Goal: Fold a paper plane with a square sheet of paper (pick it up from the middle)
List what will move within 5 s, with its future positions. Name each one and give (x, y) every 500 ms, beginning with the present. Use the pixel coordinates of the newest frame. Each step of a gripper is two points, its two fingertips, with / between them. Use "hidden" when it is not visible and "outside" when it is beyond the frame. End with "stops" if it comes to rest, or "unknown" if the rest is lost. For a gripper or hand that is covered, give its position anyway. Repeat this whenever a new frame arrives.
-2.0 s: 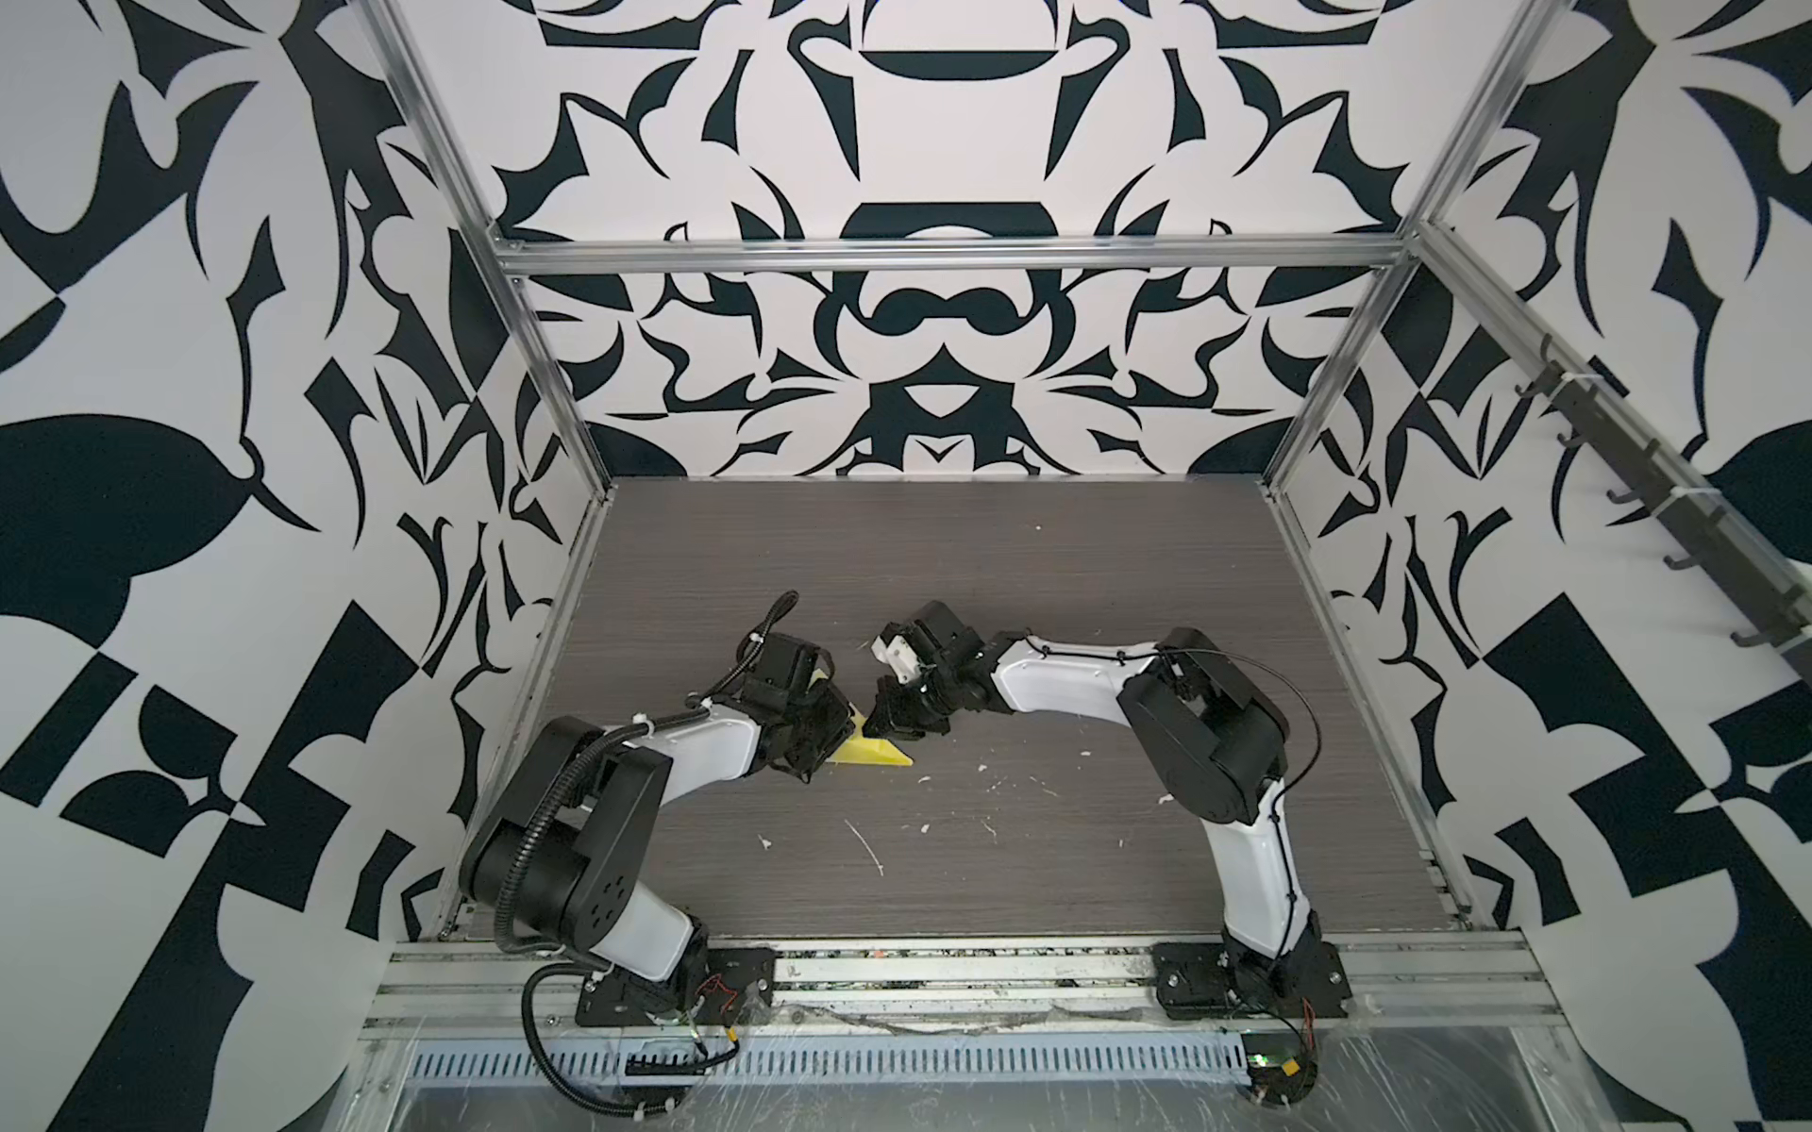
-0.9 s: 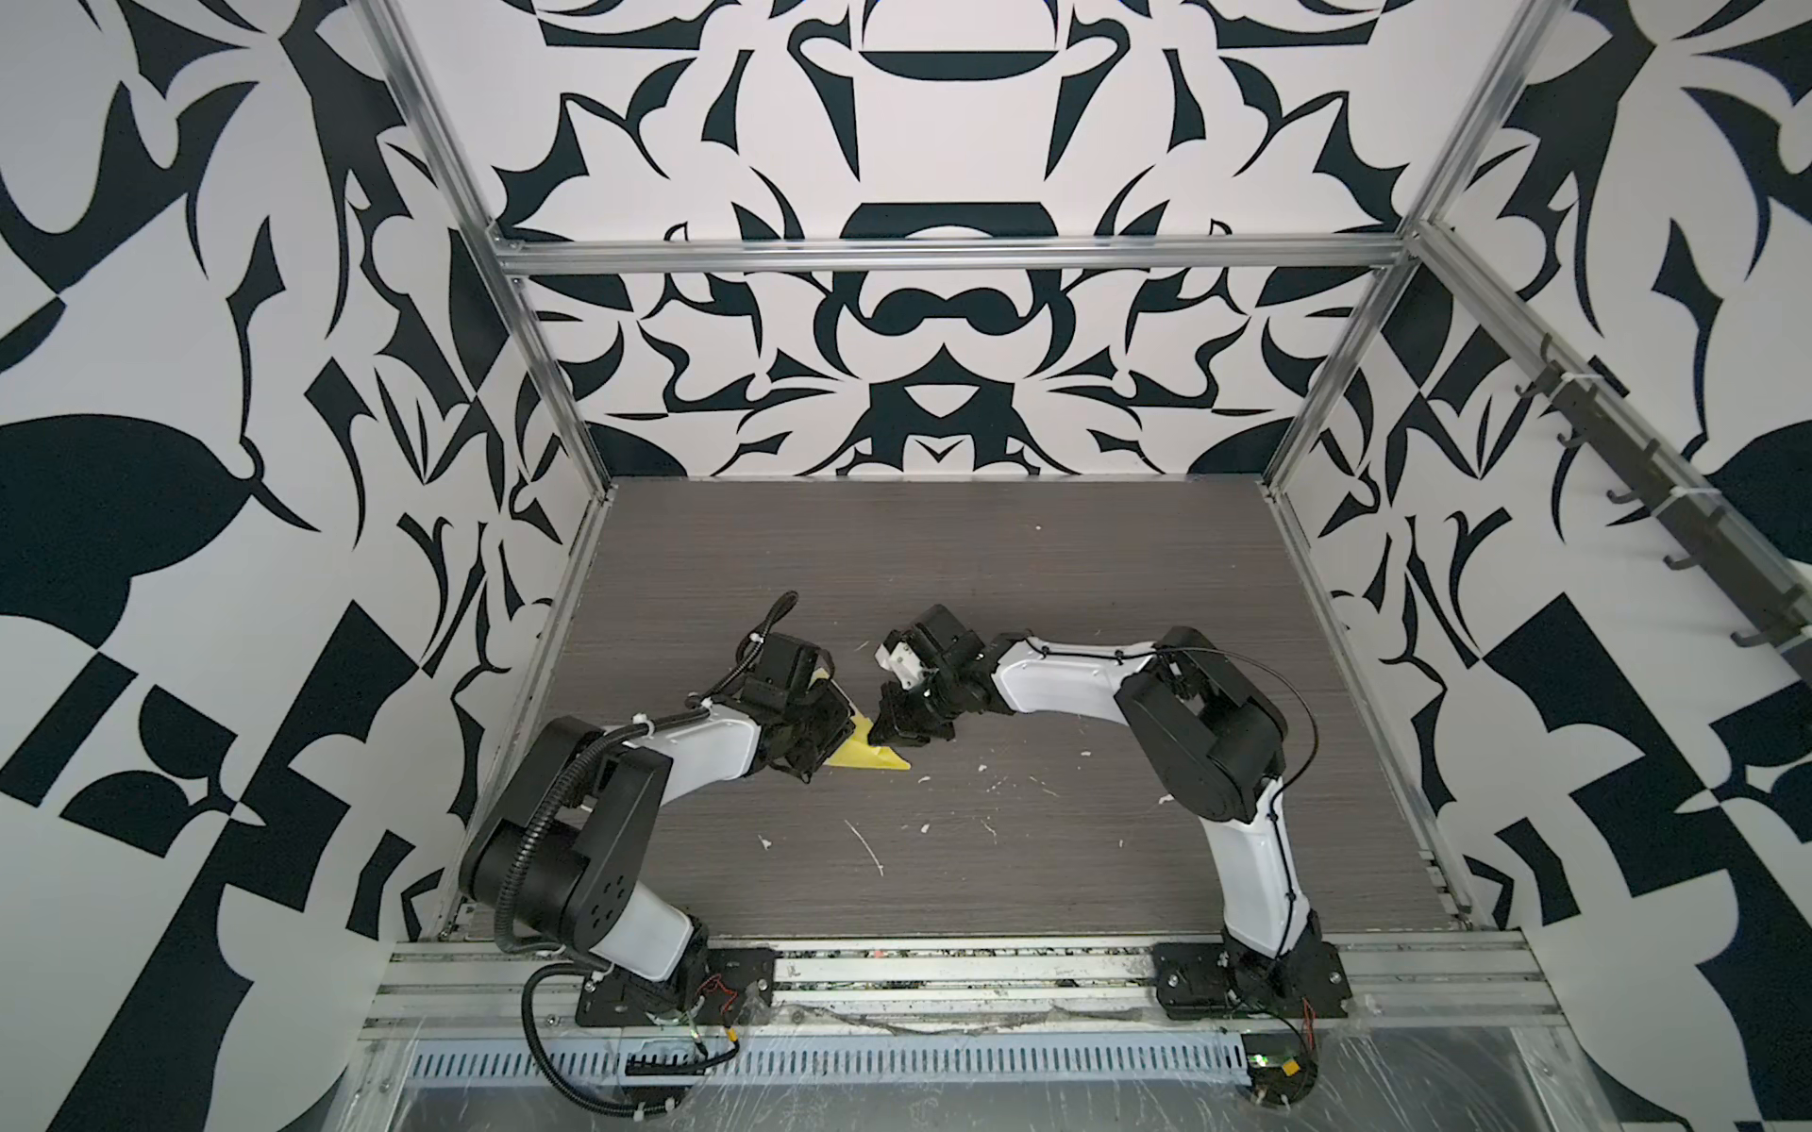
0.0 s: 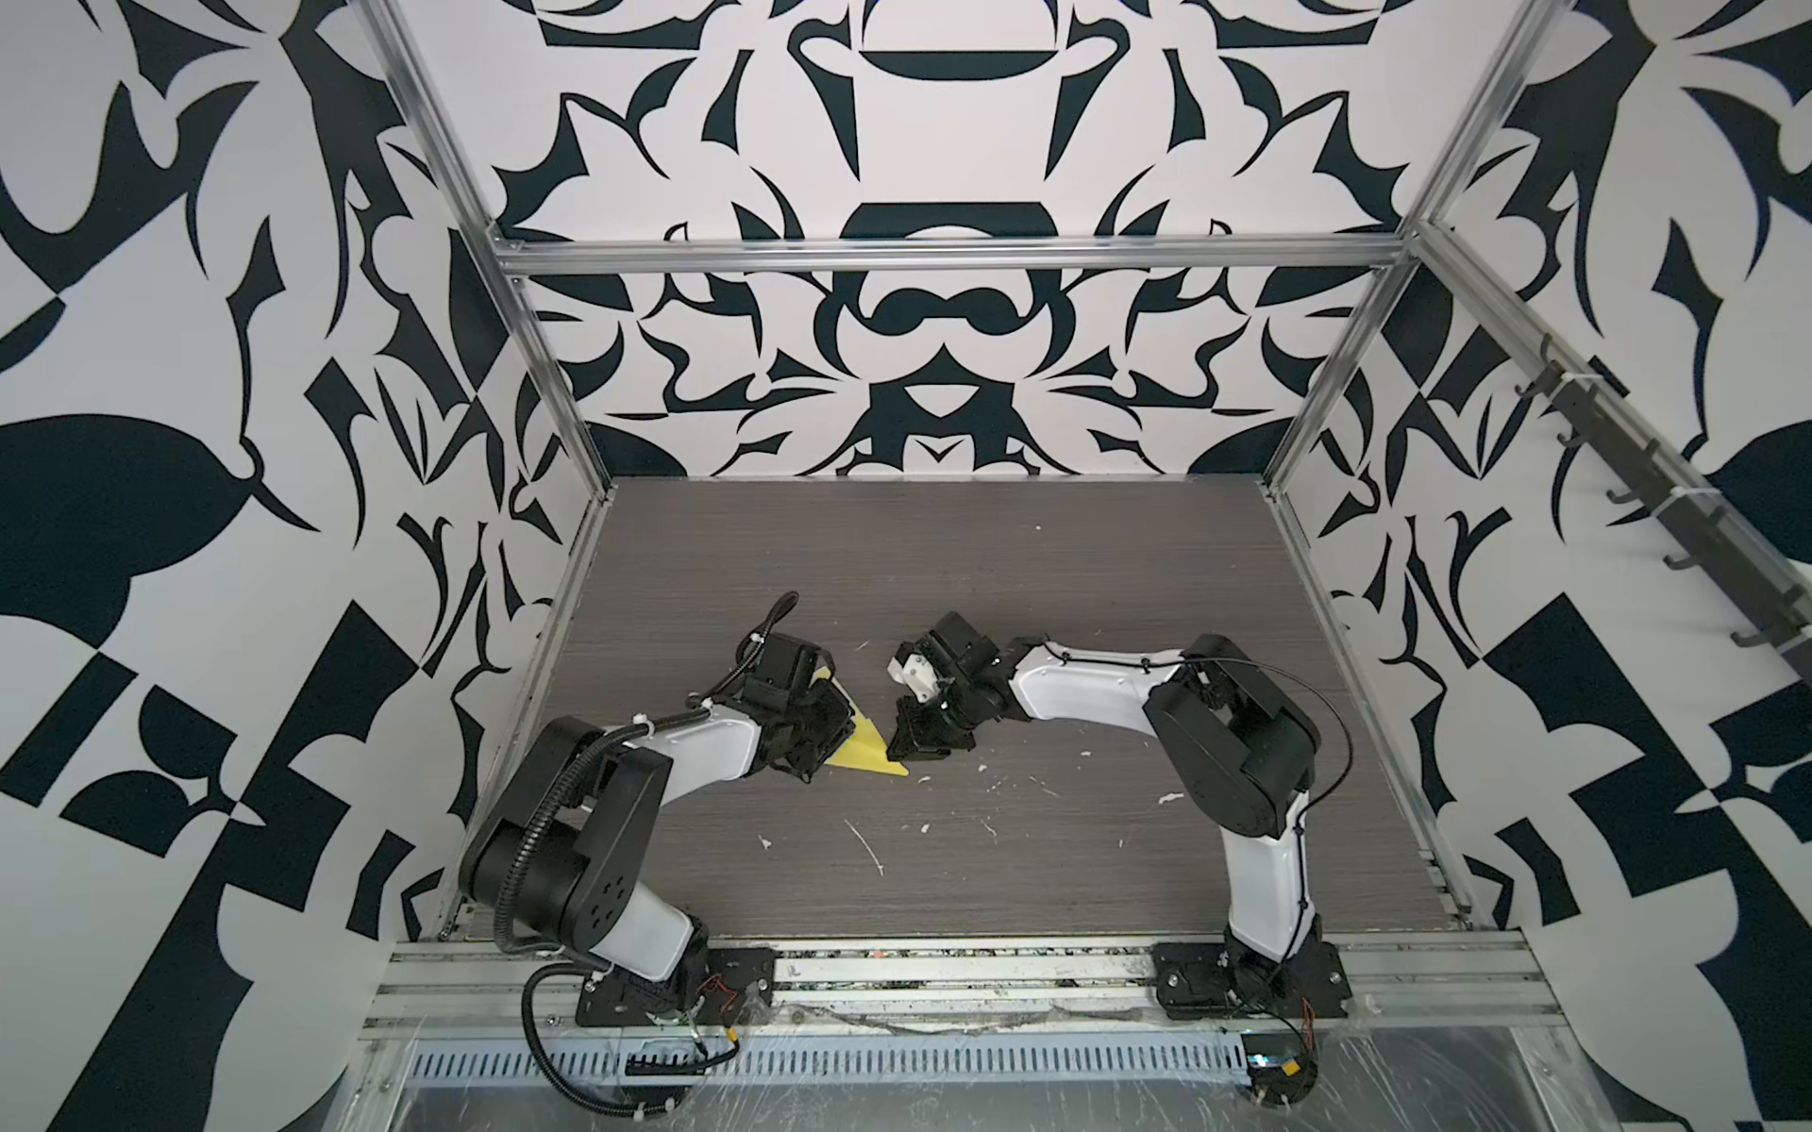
robot's left gripper: (850, 726)/(850, 726) (850, 726)/(850, 726) (850, 726)/(850, 726) (850, 727)/(850, 727) (850, 727)/(850, 727) (851, 724)/(851, 724) (875, 698)/(875, 698) (878, 698)/(878, 698) (878, 698)/(878, 698) (877, 699)/(877, 699) (879, 672)/(884, 669)
robot's right gripper: (889, 758)/(889, 758) (872, 750)/(872, 750) (868, 745)/(868, 745) (886, 761)/(886, 761) (905, 776)/(905, 776) (906, 750)/(906, 750) (904, 705)/(904, 705) (899, 714)/(899, 714) stops

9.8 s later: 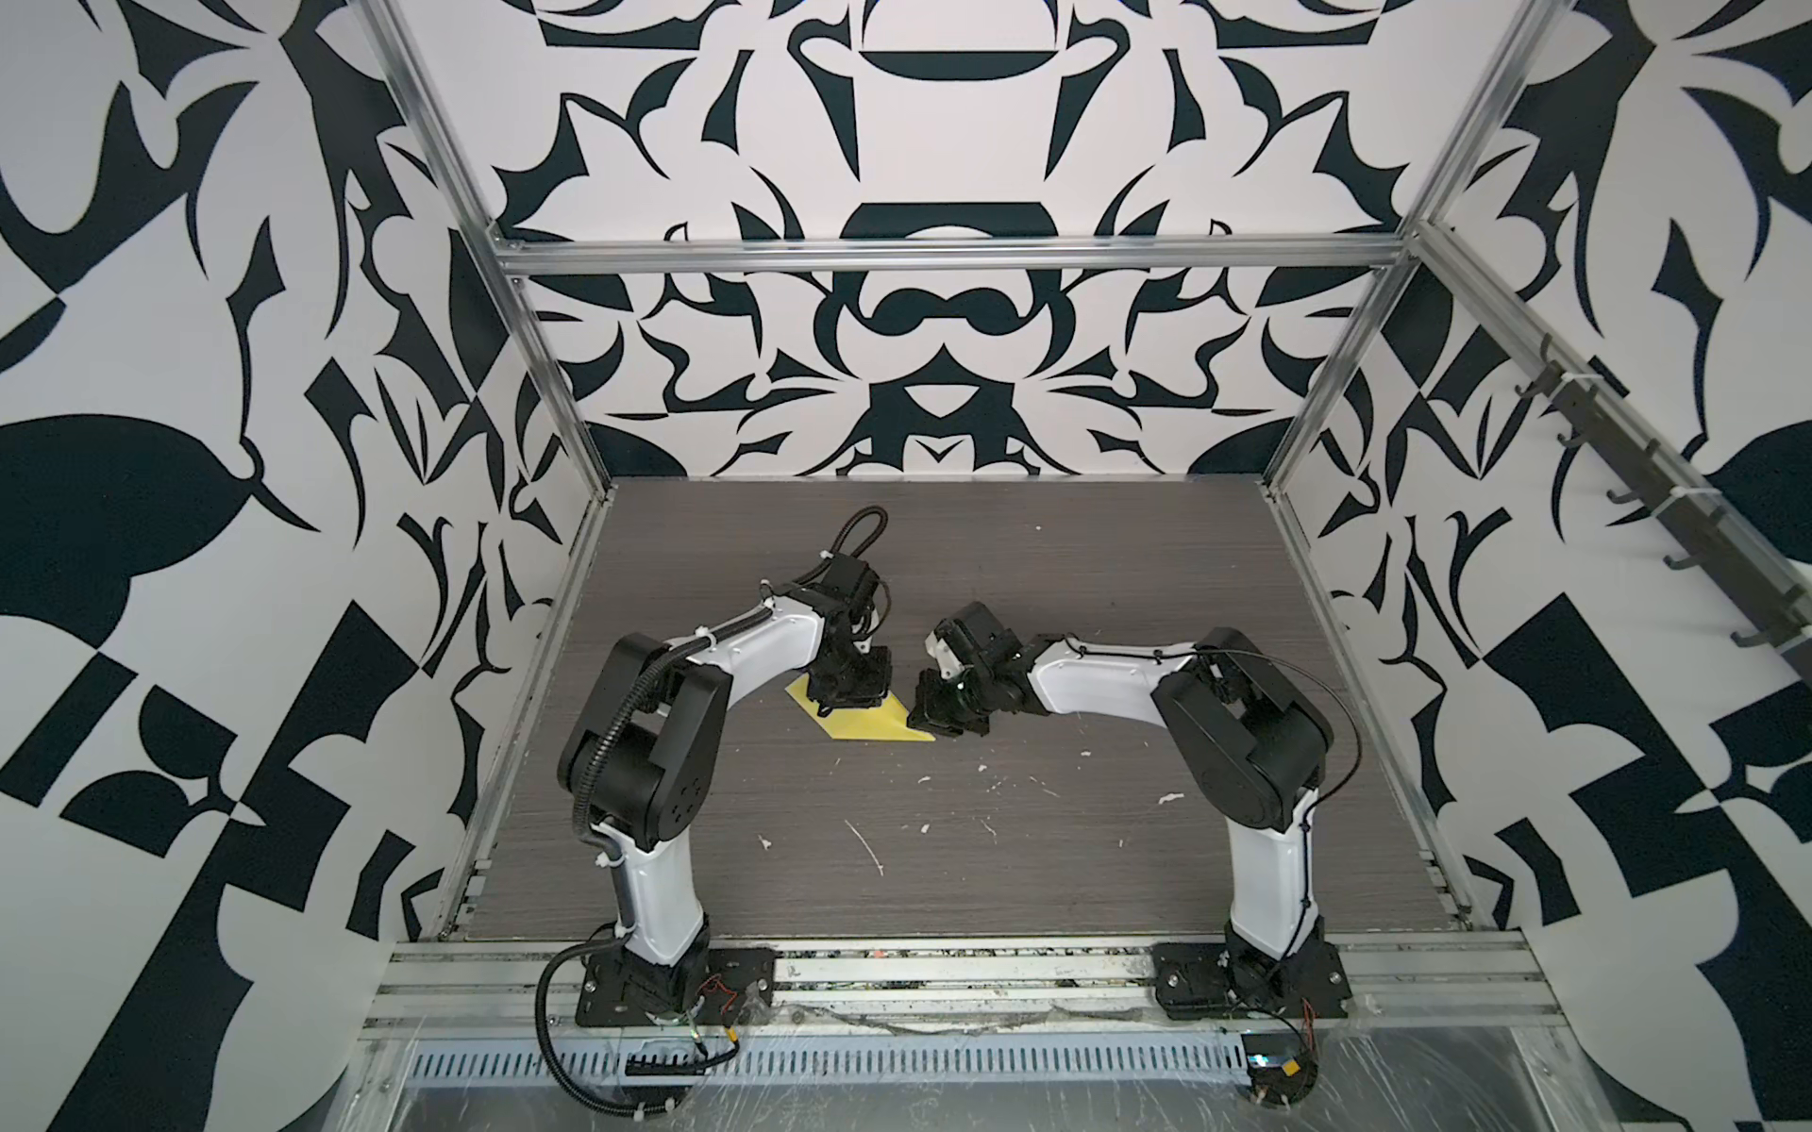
robot's left gripper: (871, 702)/(880, 702) (856, 700)/(866, 700) (860, 692)/(872, 691) (851, 692)/(862, 691) (847, 690)/(857, 689) (835, 683)/(846, 682) (824, 678)/(834, 678) (812, 668)/(822, 667) (783, 654)/(793, 653) (838, 648)/(843, 647) (890, 706)/(890, 706)

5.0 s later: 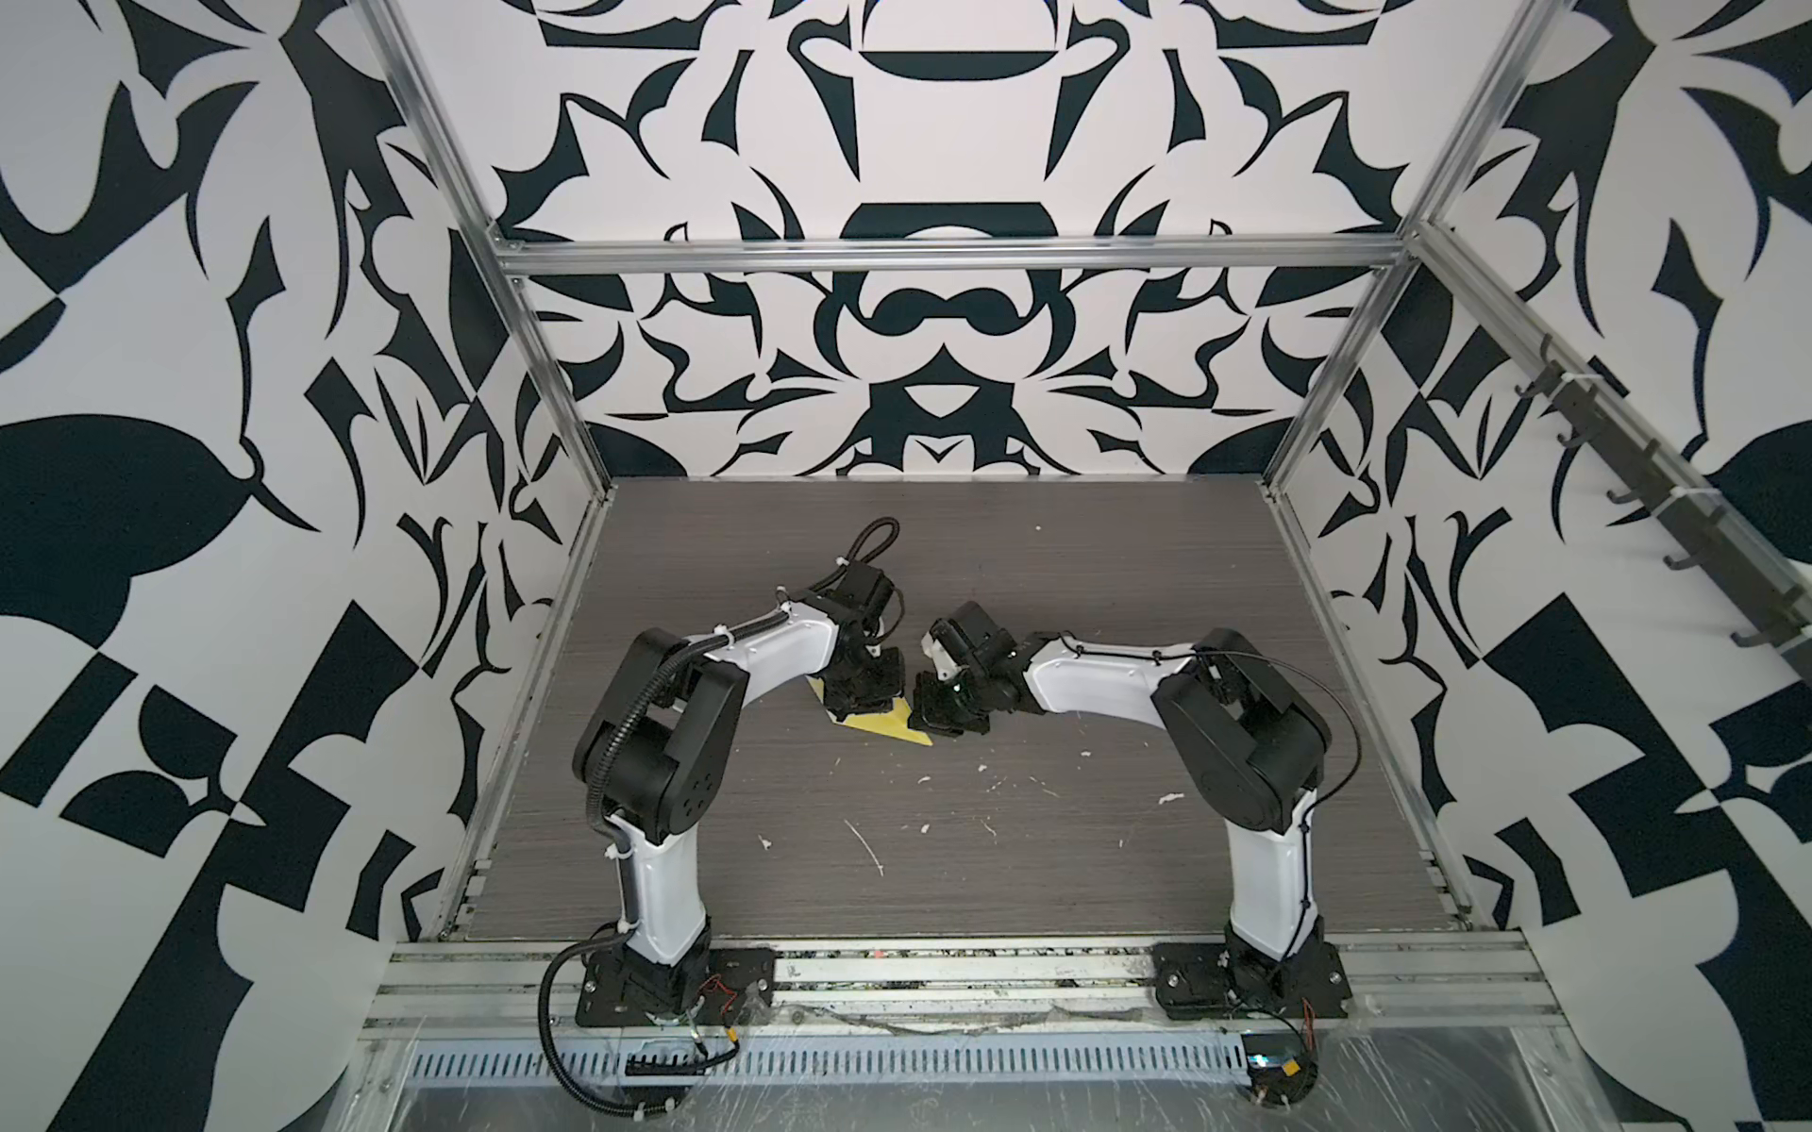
yellow folded paper: (861, 691) (861, 691) (861, 691) (861, 691) (862, 691) (871, 699) (892, 727) stops
robot's left gripper: (890, 706)/(890, 706) (886, 705)/(886, 705) (856, 681)/(856, 681) (826, 668)/(826, 668) (798, 649)/(798, 649) (843, 661)/(847, 660) (891, 712)/(893, 711) stops
robot's right gripper: (914, 727)/(914, 727) (915, 726)/(915, 726) (915, 726)/(915, 726) (915, 726)/(915, 726) (915, 726)/(915, 726) (939, 740)/(939, 740) (953, 755)/(953, 755) (933, 747)/(933, 747) (912, 733)/(912, 733) (936, 741)/(936, 741) (985, 762)/(985, 762)

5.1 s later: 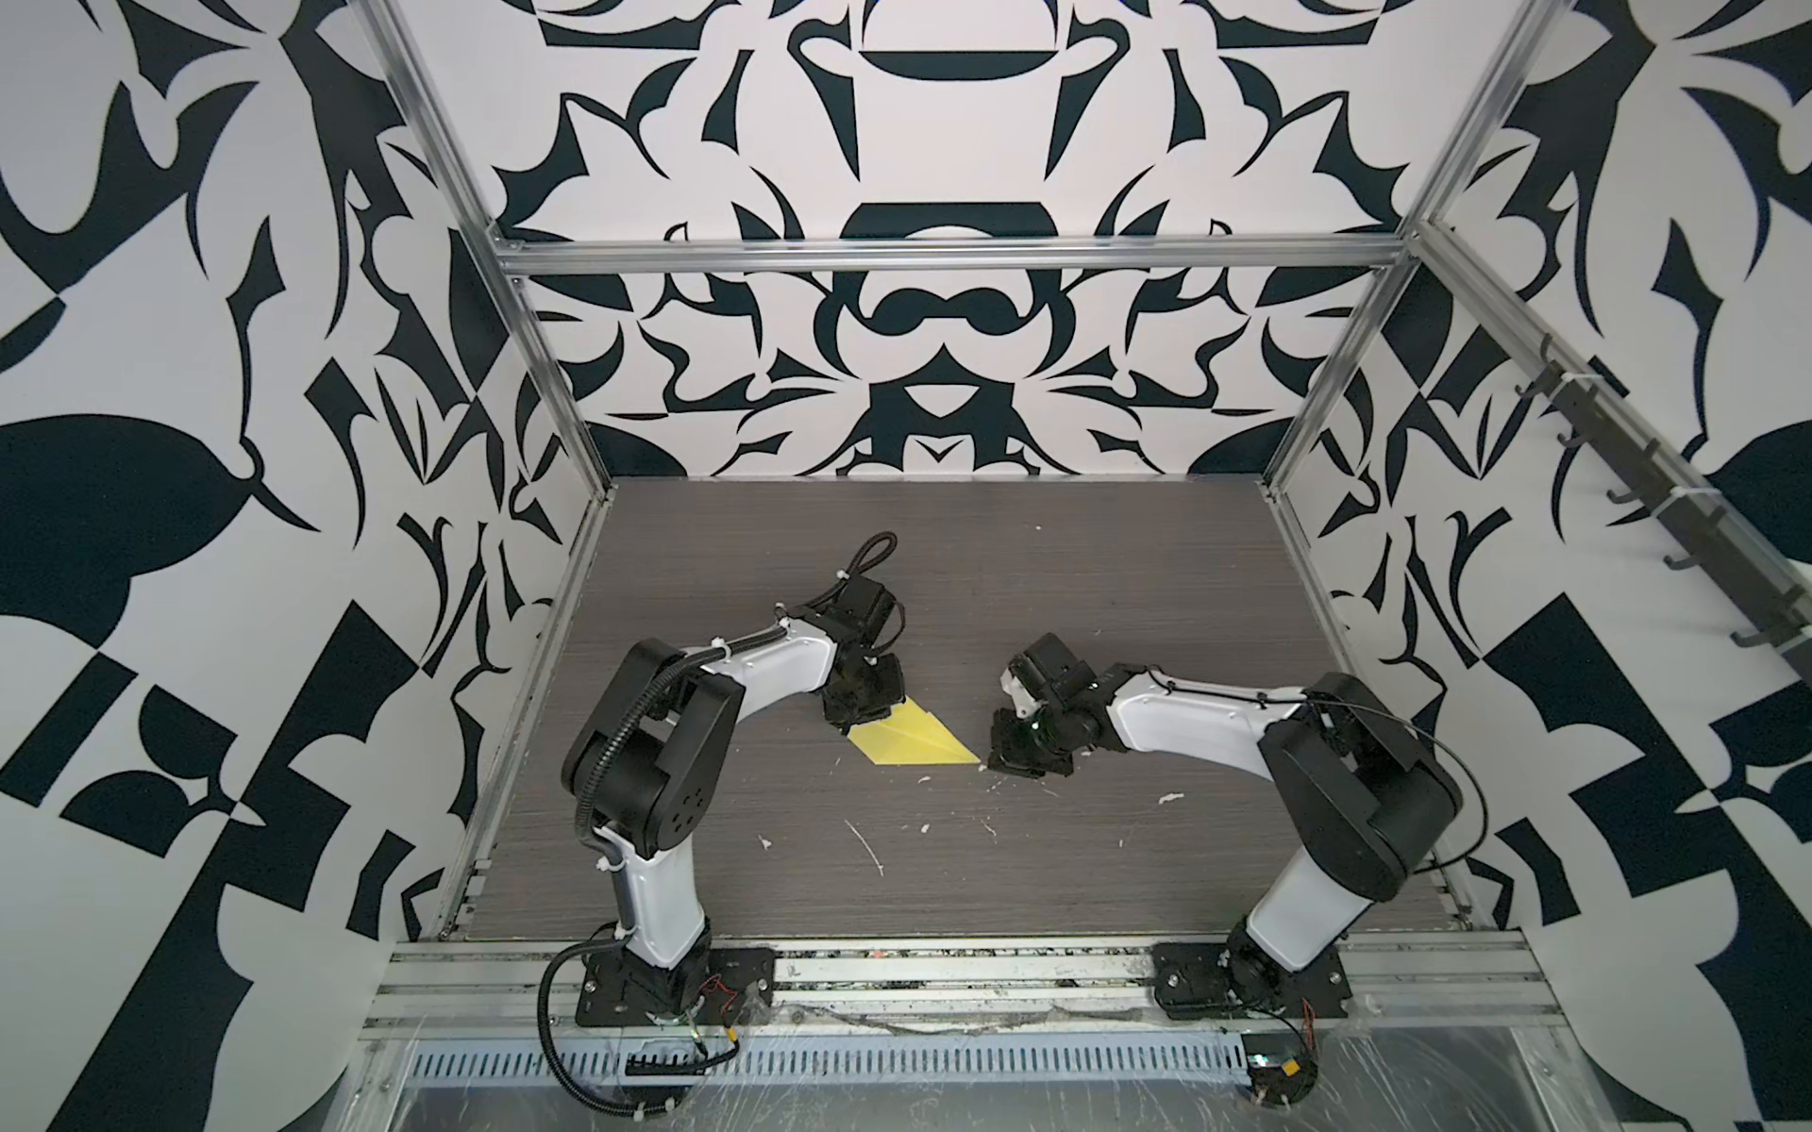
yellow folded paper: (897, 727) (897, 727) (898, 726) (901, 724) (900, 722) (818, 693) (865, 700) (889, 706) stops
robot's left gripper: (888, 711)/(888, 711) (867, 683)/(900, 662) (864, 724)/(893, 696) (885, 700)/(904, 684) (894, 689)/(896, 688) (831, 640)/(832, 640) (867, 670)/(872, 672) (932, 673)/(963, 676) (862, 675)/(915, 669) (877, 724)/(888, 721) (870, 726)/(875, 724)
robot's right gripper: (993, 765)/(993, 765) (962, 707)/(968, 707) (948, 700)/(966, 699) (951, 699)/(964, 698) (964, 688)/(982, 688) (1005, 662)/(1027, 664) (1018, 674)/(1037, 676) (1047, 677)/(1066, 681) (995, 697)/(1017, 702) (966, 698)/(988, 705) (937, 710)/(956, 719)

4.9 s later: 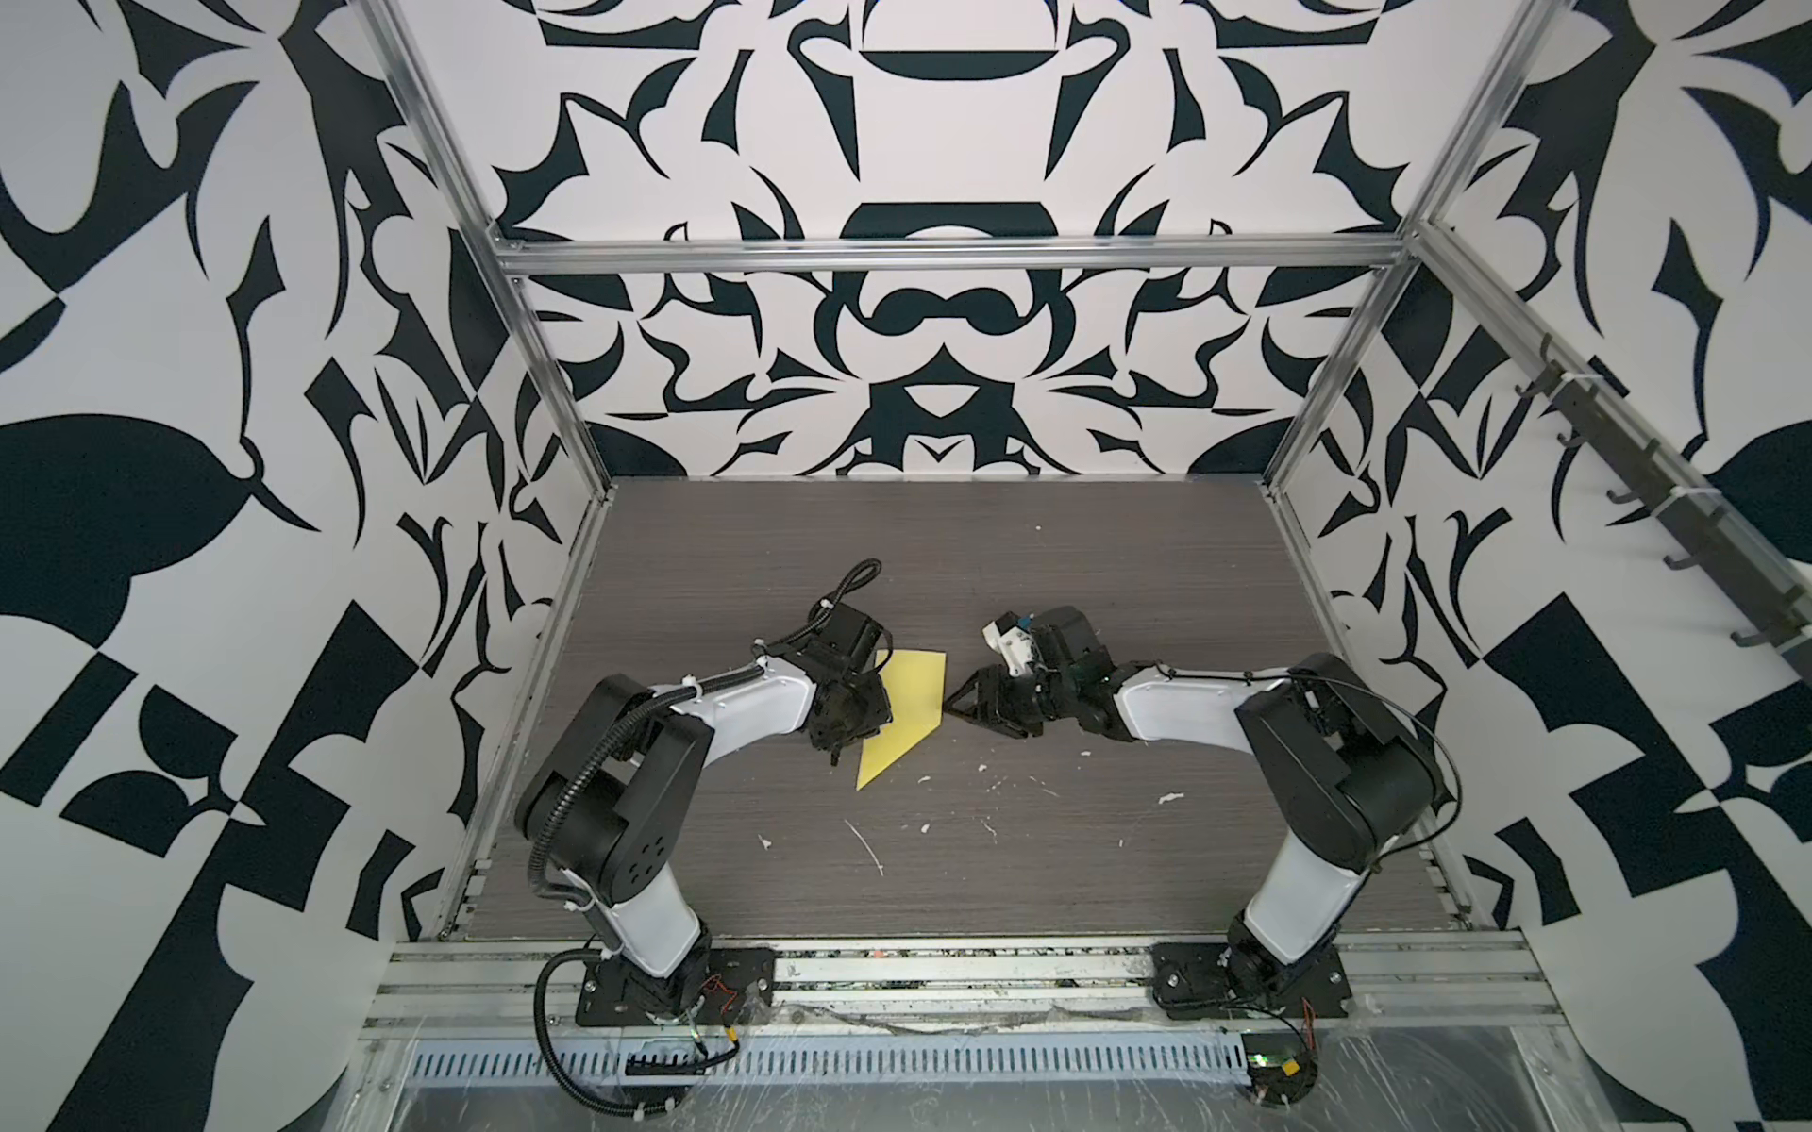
yellow folded paper: (900, 707) (900, 707) (900, 707) (900, 707) (952, 685) (994, 668) stops
robot's left gripper: (870, 726)/(874, 724) (869, 727)/(874, 725) (869, 727)/(873, 726) (869, 726)/(873, 725) (881, 665)/(936, 660) (934, 693)/(977, 723) (966, 707)/(984, 732) (968, 712)/(976, 723) stops
robot's right gripper: (943, 708)/(962, 716) (914, 720)/(933, 730) (926, 718)/(944, 729) (918, 724)/(920, 725) (967, 686)/(967, 686) (1006, 693)/(1006, 693) (1009, 690)/(1009, 690) (1007, 691)/(1007, 691) (1002, 680)/(1016, 703) (1011, 655)/(1038, 685) (1017, 675)/(1048, 689)

